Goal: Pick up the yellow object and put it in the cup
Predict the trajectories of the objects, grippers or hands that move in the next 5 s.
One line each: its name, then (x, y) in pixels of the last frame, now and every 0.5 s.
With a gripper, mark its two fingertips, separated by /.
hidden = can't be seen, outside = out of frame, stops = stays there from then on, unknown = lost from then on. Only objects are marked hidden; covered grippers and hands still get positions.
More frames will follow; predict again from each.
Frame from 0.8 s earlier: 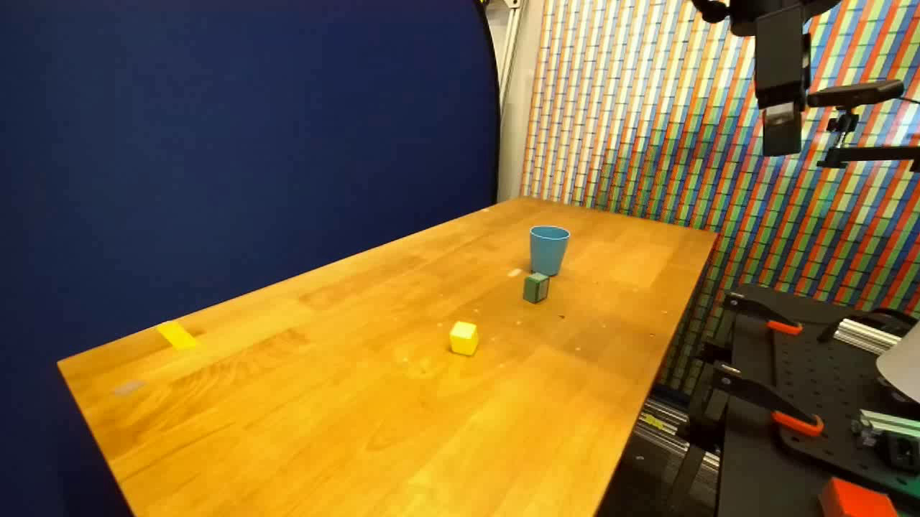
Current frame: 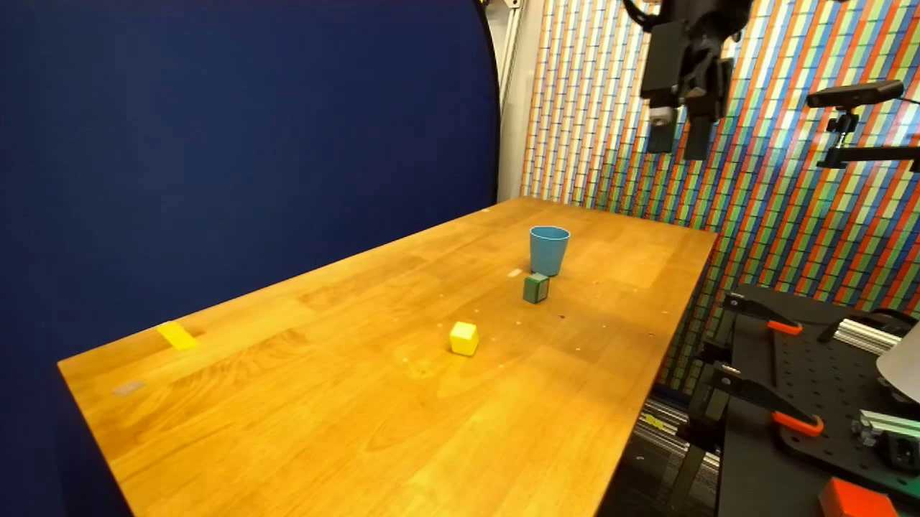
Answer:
yellow cube: (464, 339) (464, 339) (464, 339) (464, 339) (466, 347) (478, 365) (490, 382) (490, 385) (490, 385) (496, 370) (511, 293)
gripper: (692, 159)/(661, 155) (577, 221)/(527, 223) (507, 284)/(453, 292) (466, 321)/(412, 327) (461, 341)/(402, 340) (466, 364)/(407, 351) (495, 378)/(435, 358) (517, 389)/(456, 366) (518, 404)/(460, 382) (506, 396)/(481, 386) (520, 306)/(500, 298)

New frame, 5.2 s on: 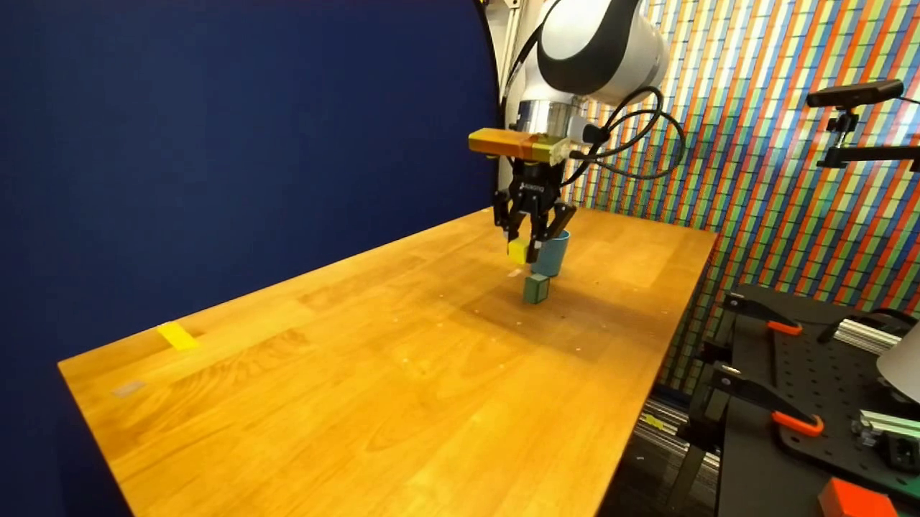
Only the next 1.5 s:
yellow cube: (519, 251) (542, 211) (549, 210) hidden
gripper: (529, 265)/(512, 259) (552, 221)/(537, 216) (558, 218)/(543, 213) (558, 211)/(535, 204)

